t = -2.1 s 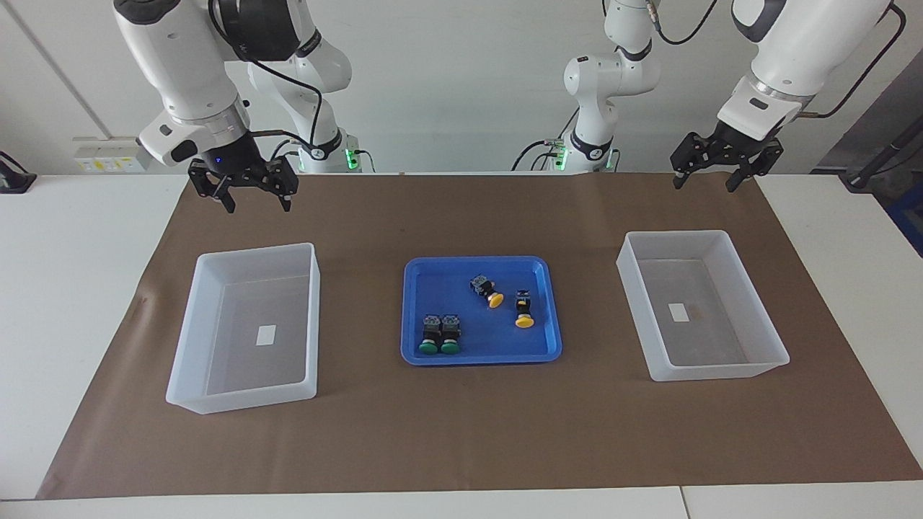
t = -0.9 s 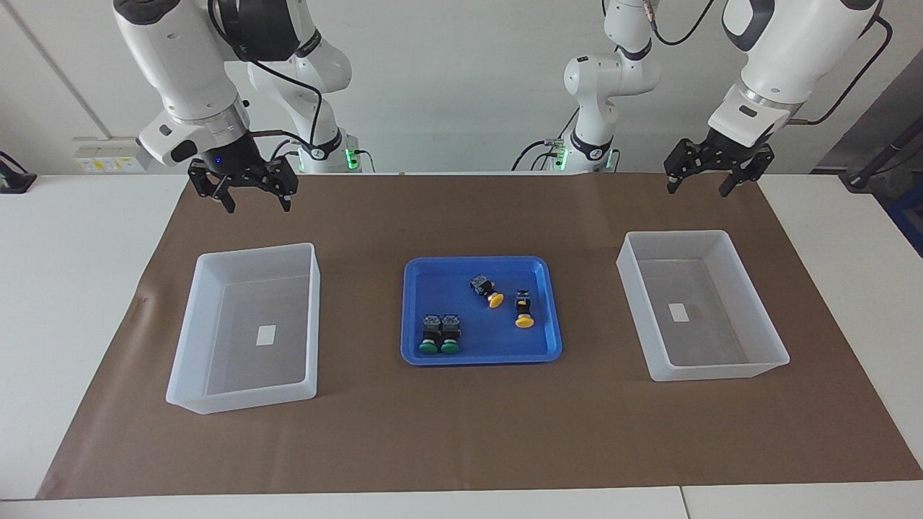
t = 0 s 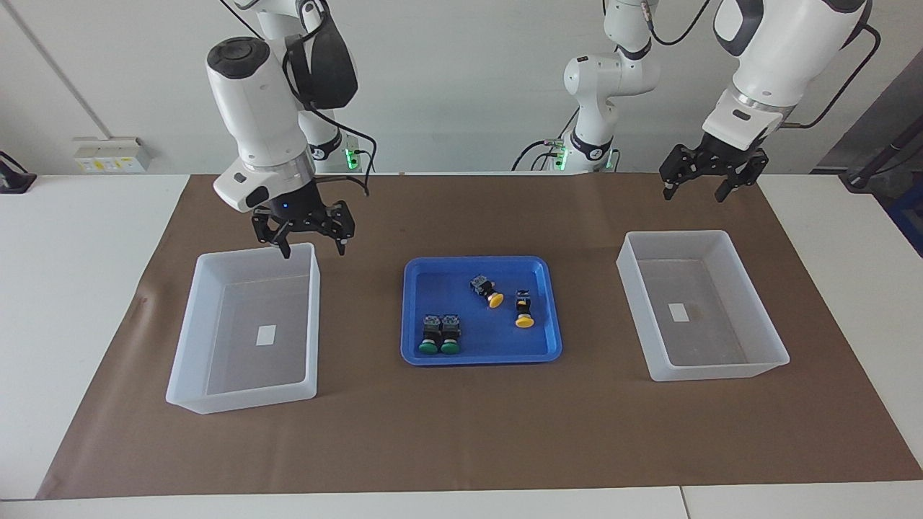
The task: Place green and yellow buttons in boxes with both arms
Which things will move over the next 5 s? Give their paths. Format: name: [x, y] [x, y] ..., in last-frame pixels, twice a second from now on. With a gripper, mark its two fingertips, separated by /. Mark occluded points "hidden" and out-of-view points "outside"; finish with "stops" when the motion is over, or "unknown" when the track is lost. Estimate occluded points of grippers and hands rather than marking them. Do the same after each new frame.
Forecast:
green push button: [430, 334] [430, 334] [430, 334] [430, 334] [430, 334] [429, 334] [429, 334] [418, 332] [365, 327] [278, 337] [241, 350]
yellow push button: [524, 308] [524, 308] [524, 308] [524, 308] [524, 308] [524, 308] [524, 308] [524, 309] [525, 310] [541, 306] [624, 298]
robot's left gripper: [671, 196]/[719, 197] [648, 214]/[694, 211] [620, 242]/[660, 238] [573, 267]/[610, 263] [554, 280]/[585, 276] [517, 292]/[546, 289] [504, 298]/[531, 295] [509, 301]/[528, 299] [513, 302]/[525, 300] [523, 297]/[536, 295] [600, 285]/[612, 280]
robot's right gripper: [288, 254]/[338, 251] [336, 300]/[383, 299] [377, 333]/[415, 333] [408, 352]/[436, 354] [414, 349]/[441, 351] [414, 348]/[438, 350] [418, 346]/[439, 348] [420, 345]/[438, 346] [360, 334]/[380, 337] [267, 348]/[289, 348] [227, 355]/[249, 353]

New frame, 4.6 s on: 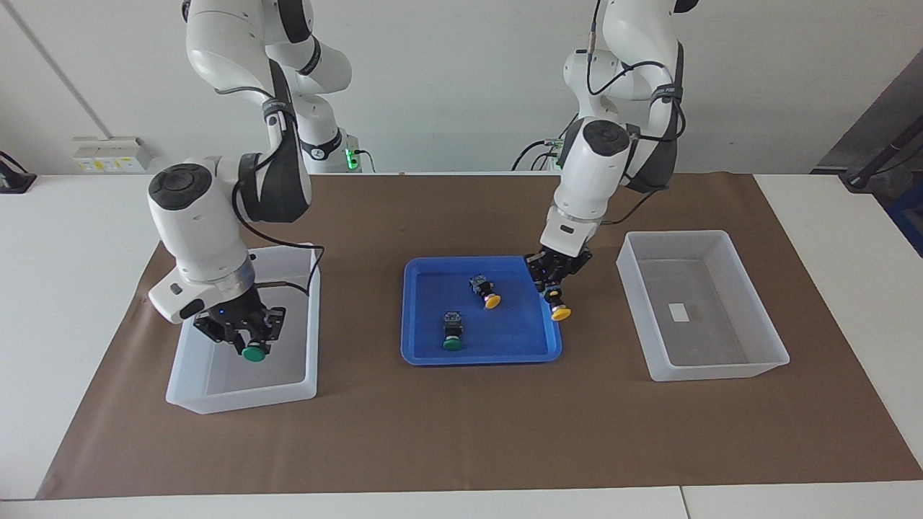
green push button: [251, 340] [236, 353] [243, 365] [250, 373] stops
yellow push button: [555, 301] [652, 297] [676, 294] [691, 293] [682, 300] stops
robot's left gripper: [541, 290]/[554, 287] [632, 286]/[643, 280] [699, 279]/[709, 273] [676, 281]/[688, 279] [669, 286]/[690, 285] [677, 271]/[716, 268] [613, 268]/[648, 256] [532, 278]/[562, 260] [473, 293]/[502, 274] [466, 296]/[493, 279] [474, 296]/[486, 288]
robot's right gripper: [244, 350]/[266, 349] [231, 363]/[252, 361] [232, 388]/[253, 387] [230, 389]/[263, 385] [207, 349]/[259, 344] [216, 286]/[269, 285] [222, 253]/[273, 252] [230, 254]/[281, 253] [257, 271]/[307, 269] [330, 310]/[378, 307] [369, 329]/[415, 326]

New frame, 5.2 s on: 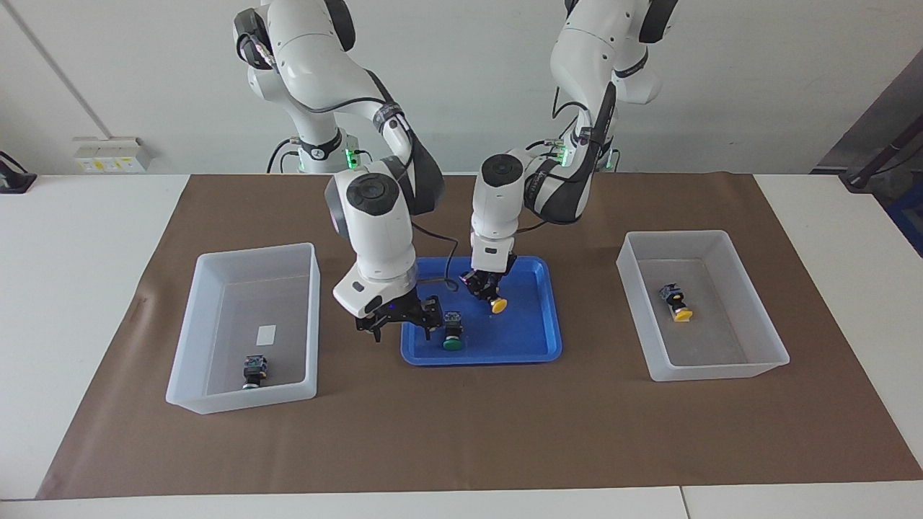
green push button: [451, 332] [451, 332] [451, 332] [451, 332] [446, 329] [365, 314] [286, 327] [242, 340] [230, 355] [226, 371] [228, 375]
yellow push button: [490, 296] [557, 280] [650, 272] [705, 277] [689, 280] [685, 288] stops
robot's left gripper: [479, 299]/[492, 291] [542, 281]/[556, 274] [636, 269]/[650, 263] [692, 272]/[706, 269] [679, 277]/[693, 275] [673, 275]/[703, 273] [682, 269]/[720, 268] [649, 244]/[691, 245] [648, 221]/[691, 221] [667, 195]/[714, 195] [676, 196]/[723, 196]
robot's right gripper: [380, 339]/[425, 337] [403, 346]/[447, 346] [434, 335]/[476, 333] [434, 336]/[470, 335] [439, 332]/[457, 331] [359, 315]/[380, 316] [273, 329]/[294, 328] [232, 339]/[254, 337] [219, 357]/[240, 354] [222, 370]/[243, 367] [215, 371]/[254, 365]

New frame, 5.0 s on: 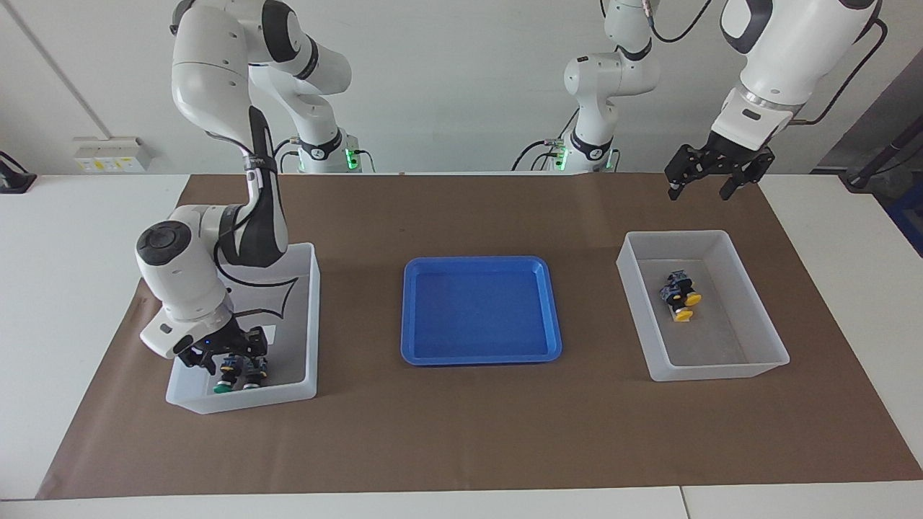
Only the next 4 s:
robot's right gripper: [215, 371]/[254, 365] [206, 358]/[256, 354] [194, 289]/[247, 293] [217, 234]/[269, 238] [223, 214]/[275, 217] [221, 217]/[275, 217] [220, 220]/[273, 221] [226, 219]/[280, 220] [216, 218]/[270, 220]

